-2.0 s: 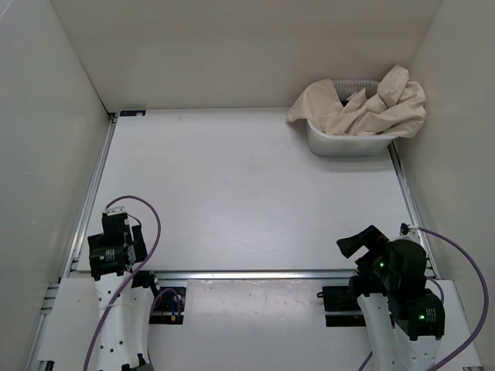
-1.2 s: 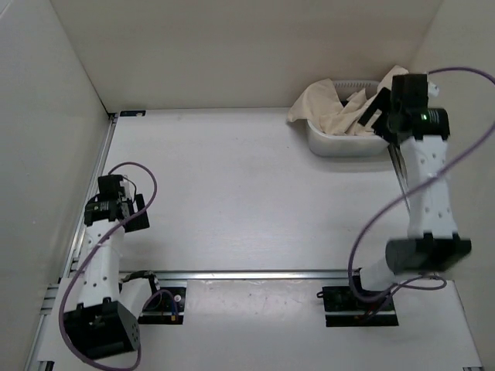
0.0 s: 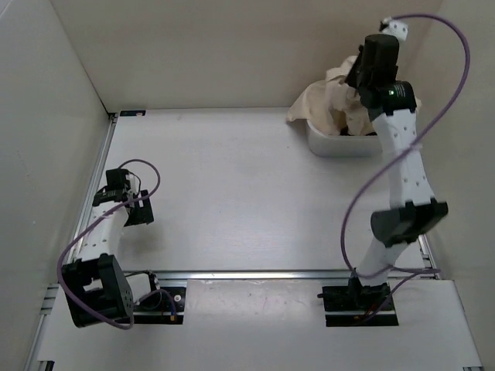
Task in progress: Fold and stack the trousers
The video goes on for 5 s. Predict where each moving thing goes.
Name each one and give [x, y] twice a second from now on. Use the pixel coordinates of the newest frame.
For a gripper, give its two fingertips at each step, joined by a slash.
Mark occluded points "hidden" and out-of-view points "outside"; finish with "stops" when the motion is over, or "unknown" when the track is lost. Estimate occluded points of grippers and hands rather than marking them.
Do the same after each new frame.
beige trousers: [352, 99] [258, 112] [229, 165] [216, 187] [216, 195] [231, 188] [241, 187] [249, 186] [242, 207] [241, 218] [241, 220]
robot's left gripper: [120, 228]/[146, 222] [109, 203]/[137, 197] [117, 198]/[145, 194] [182, 232]/[202, 247] [195, 255]/[206, 278] [186, 256]/[186, 256] [101, 185]/[101, 185] [82, 167]/[83, 167] [96, 217]/[108, 211] [68, 251]/[89, 229] [119, 271]/[124, 266]
robot's right gripper: [357, 71]/[357, 71] [290, 22]/[290, 22] [241, 148]/[265, 148] [283, 173]/[303, 184] [273, 166]/[286, 184] [285, 172]/[285, 172] [361, 160]/[361, 160] [363, 153]/[363, 153] [358, 214]/[367, 225] [366, 233]/[376, 255] [355, 253]/[365, 270]

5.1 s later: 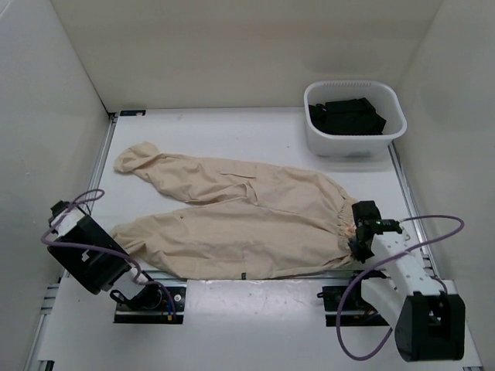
beige trousers: [241, 220] [239, 214] [238, 212] [237, 212] [236, 213] [236, 214] [234, 215] [232, 216] [230, 204] [234, 215] [237, 216]
robot's left gripper: [113, 260]/[113, 260] [76, 220]/[97, 206] [85, 243]/[108, 228] [92, 254]/[115, 240] [81, 172]/[107, 162] [126, 177]/[147, 171] [140, 183]/[140, 183] [124, 176]/[124, 176] [104, 178]/[112, 175] [94, 216]/[113, 202] [100, 199]/[121, 187]
robot's right gripper: [357, 254]/[358, 257] [371, 238]/[372, 238] [380, 220]/[392, 236] [367, 252]/[371, 259] [385, 189]/[392, 203] [363, 186]/[368, 197] [348, 177]/[357, 194] [351, 190]/[351, 190] [376, 177]/[376, 177] [374, 188]/[374, 188] [385, 182]/[385, 182]

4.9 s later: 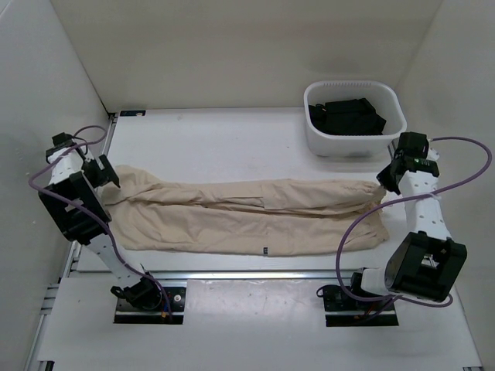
beige trousers: [237, 216] [237, 216] [240, 208] [243, 212] [243, 215] [243, 218] [243, 219] [243, 219] [244, 221] stops
robot's left gripper: [97, 199]/[118, 186] [115, 198]/[116, 198] [86, 169]/[92, 166] [104, 193]/[104, 193] [89, 173]/[89, 173] [102, 230]/[111, 223] [88, 228]/[102, 216] [122, 198]/[138, 191] [124, 222]/[141, 216] [122, 229]/[139, 222] [113, 237]/[130, 227]
robot's right gripper: [385, 185]/[385, 185] [383, 183]/[383, 183] [389, 182]/[389, 182] [385, 191]/[385, 191] [398, 189]/[398, 189] [370, 242]/[381, 266] [388, 214]/[396, 228] [287, 197]/[287, 197] [301, 248]/[301, 248] [345, 227]/[357, 252] [356, 226]/[370, 251]

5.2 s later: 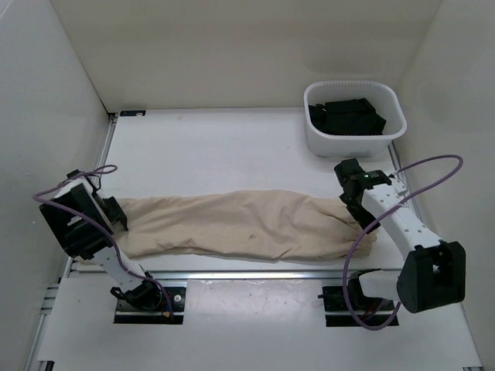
beige trousers: [244, 225] [241, 221] [240, 212] [243, 206] [242, 203] [242, 198] [242, 198] [242, 199] [241, 202] [227, 203] [214, 208]
robot's left gripper: [109, 239]/[126, 229] [115, 227]/[133, 217] [122, 216]/[139, 208] [122, 217]/[140, 209] [122, 217]/[140, 209] [122, 217]/[140, 209] [122, 217]/[140, 209] [122, 217]/[140, 209] [125, 219]/[143, 212] [135, 218]/[153, 212] [134, 217]/[153, 212]
robot's right gripper: [355, 207]/[371, 229] [347, 225]/[363, 245] [355, 195]/[373, 213] [358, 217]/[374, 238] [358, 207]/[359, 208] [363, 196]/[378, 214] [359, 181]/[376, 198] [357, 186]/[360, 190] [377, 194]/[377, 194] [266, 157]/[266, 157] [211, 196]/[213, 196]

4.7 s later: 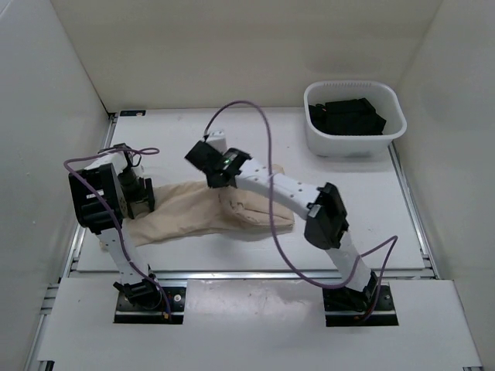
beige trousers: [214, 209] [214, 207] [213, 207] [212, 207] [256, 197] [283, 194] [282, 192] [278, 191] [274, 191] [261, 194] [254, 196]
robot's left gripper: [135, 217]/[153, 212] [134, 217]/[153, 212] [135, 217]/[153, 212] [134, 215]/[153, 210] [130, 195]/[153, 188] [129, 198]/[152, 190] [130, 203]/[153, 196] [190, 157]/[211, 156] [226, 195]/[235, 196] [210, 219]/[225, 221] [201, 182]/[219, 185]
robot's right gripper: [221, 179]/[221, 179] [188, 202]/[210, 194] [276, 181]/[300, 185] [268, 207]/[279, 211] [321, 197]/[321, 197] [278, 180]/[278, 180] [245, 177]/[268, 180] [307, 185]/[329, 200] [309, 194]/[320, 203] [287, 175]/[292, 178] [289, 176]/[308, 183]

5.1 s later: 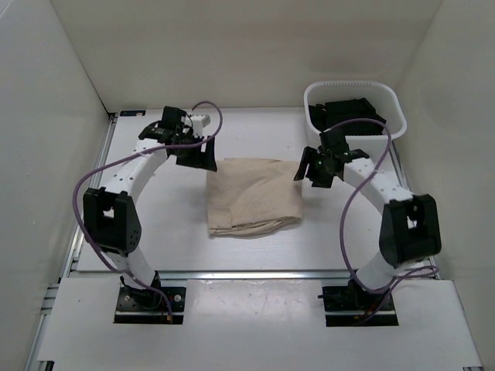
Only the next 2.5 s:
robot's left gripper: [199, 168]/[217, 170] [199, 174]/[214, 175] [182, 153]/[204, 155] [116, 220]/[143, 215] [116, 229]/[143, 222] unknown
robot's right gripper: [295, 179]/[310, 184] [292, 212]/[292, 212] [289, 189]/[313, 197] [341, 197]/[371, 210] [341, 210]/[371, 222] unknown

